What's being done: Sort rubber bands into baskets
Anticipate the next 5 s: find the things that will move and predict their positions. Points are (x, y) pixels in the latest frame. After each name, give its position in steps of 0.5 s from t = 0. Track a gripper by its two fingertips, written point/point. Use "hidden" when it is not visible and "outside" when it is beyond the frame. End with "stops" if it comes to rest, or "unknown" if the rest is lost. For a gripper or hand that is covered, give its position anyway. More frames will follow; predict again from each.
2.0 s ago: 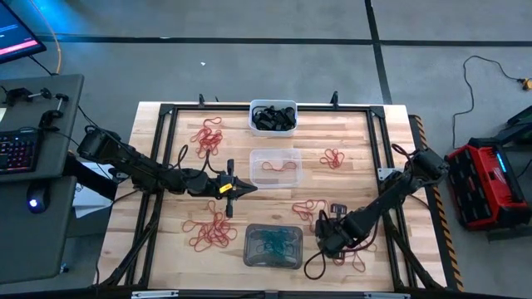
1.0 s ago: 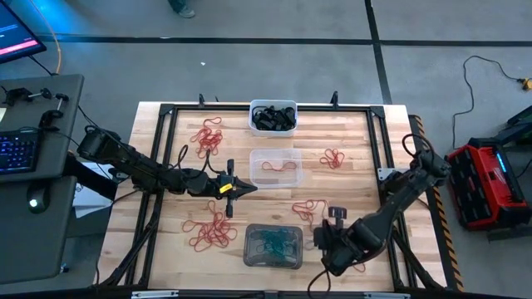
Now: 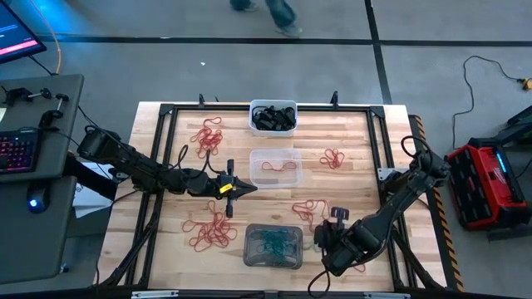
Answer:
green rubber band: (316, 244) (316, 244) (316, 243) (317, 242) (319, 240) (320, 237) (322, 233) (324, 228) (326, 226) (328, 234) (318, 238)
green rubber band: (313, 246) (313, 246) (313, 244) (314, 243) (317, 242) (319, 241) (321, 237) (324, 234) (324, 234) (313, 252) (307, 261)
robot's right gripper: (324, 239)/(325, 234) (324, 243)/(325, 238) (330, 238)/(330, 234) (328, 237)/(328, 237) (326, 237)/(326, 237) (332, 227)/(332, 227) (336, 215)/(336, 215) (340, 225)/(340, 225) (345, 233)/(345, 233) (338, 231)/(338, 231) (325, 223)/(325, 223)

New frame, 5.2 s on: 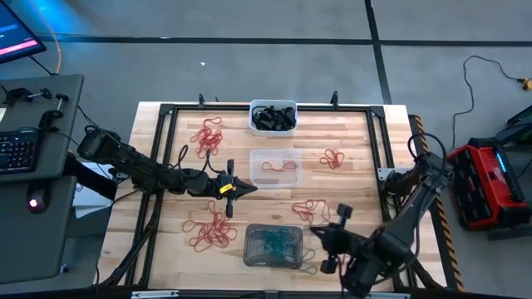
green rubber band: (310, 238) (283, 245) (277, 245) stops
green rubber band: (307, 262) hidden hidden (307, 262) (307, 262) (307, 262) (307, 262) (316, 257) (308, 252) (297, 248) (287, 248)
robot's right gripper: (312, 228)/(312, 228) (283, 236)/(283, 236) (277, 241)/(277, 239) (296, 256)/(295, 246) (318, 257)/(319, 250) (313, 253)/(313, 247) (317, 245)/(317, 245) (320, 235)/(320, 235) (312, 235)/(312, 235) (292, 237)/(292, 237) (285, 245)/(285, 245)

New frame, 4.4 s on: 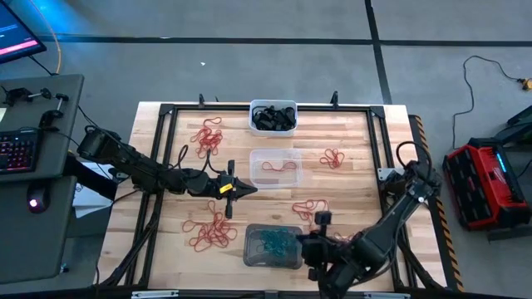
green rubber band: (299, 248) (289, 248) (279, 248) stops
robot's left gripper: (258, 190)/(258, 190) (258, 190)/(258, 190) (258, 190)/(258, 190) (258, 190)/(258, 190) (257, 190)/(257, 190) (258, 189)/(258, 189) (258, 188)/(258, 188) (258, 184)/(258, 184) (259, 183)/(259, 183) (260, 176)/(260, 176) (260, 176)/(260, 176)
robot's right gripper: (297, 235)/(297, 235) (286, 241)/(286, 241) (282, 248)/(282, 247) (287, 244)/(285, 236) (302, 217)/(302, 217) (313, 176)/(313, 176) (330, 155)/(333, 153) (336, 151)/(341, 149) (336, 148)/(341, 147) (333, 152)/(337, 151) (333, 147)/(333, 147)

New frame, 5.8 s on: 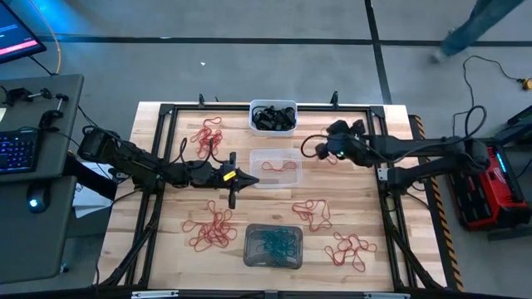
red rubber band: (327, 145) (301, 151) (278, 156) (270, 162) (274, 166) stops
red rubber band: (327, 155) (319, 156) (314, 156) stops
robot's right gripper: (327, 130)/(327, 130) (307, 136)/(307, 136) (278, 146)/(278, 146) (266, 151)/(266, 151) (277, 159)/(277, 158) (275, 161)/(279, 155) (289, 152)/(289, 151) (315, 155)/(316, 154) (319, 162)/(326, 157) (318, 164)/(322, 161) (316, 154)/(316, 154)

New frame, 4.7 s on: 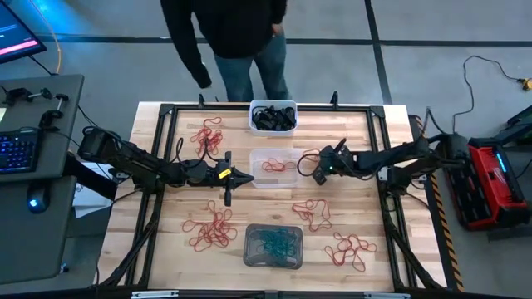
red rubber band: (314, 156) (310, 154) (287, 157) (273, 163) stops
robot's left gripper: (254, 178)/(254, 178) (254, 181)/(254, 181) (254, 174)/(254, 174) (248, 163)/(248, 163) (244, 158)/(244, 158) (244, 161)/(244, 161) (244, 175)/(244, 175) (230, 160)/(230, 160) (217, 149)/(219, 151) (215, 146)/(217, 148) (220, 144)/(220, 144)
robot's right gripper: (319, 163)/(319, 163) (311, 146)/(311, 146) (291, 149)/(291, 149) (279, 156)/(279, 156) (274, 166)/(277, 161) (285, 173)/(285, 173) (298, 194)/(299, 193) (301, 195)/(301, 195) (301, 186)/(301, 186) stops

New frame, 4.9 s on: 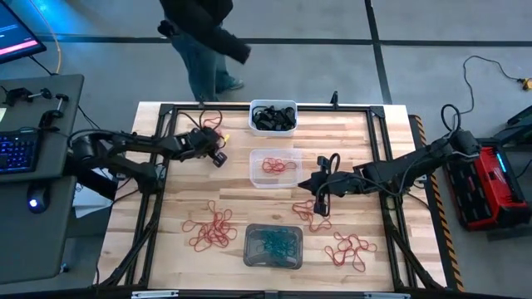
red rubber band: hidden hidden (234, 152) (257, 159) (276, 165) (280, 168) stops
robot's left gripper: (219, 146)/(219, 146) (223, 142)/(223, 142) (236, 142)/(236, 142) (259, 151)/(259, 151) (279, 160)/(279, 160) (279, 162)/(279, 164) (280, 161)/(281, 169) (290, 156)/(291, 164) (288, 152)/(288, 158) (238, 142)/(239, 144) (213, 142)/(213, 142)
robot's right gripper: (298, 185)/(298, 185) (298, 184)/(298, 184) (300, 184)/(300, 184) (302, 177)/(302, 177) (306, 173)/(306, 173) stops

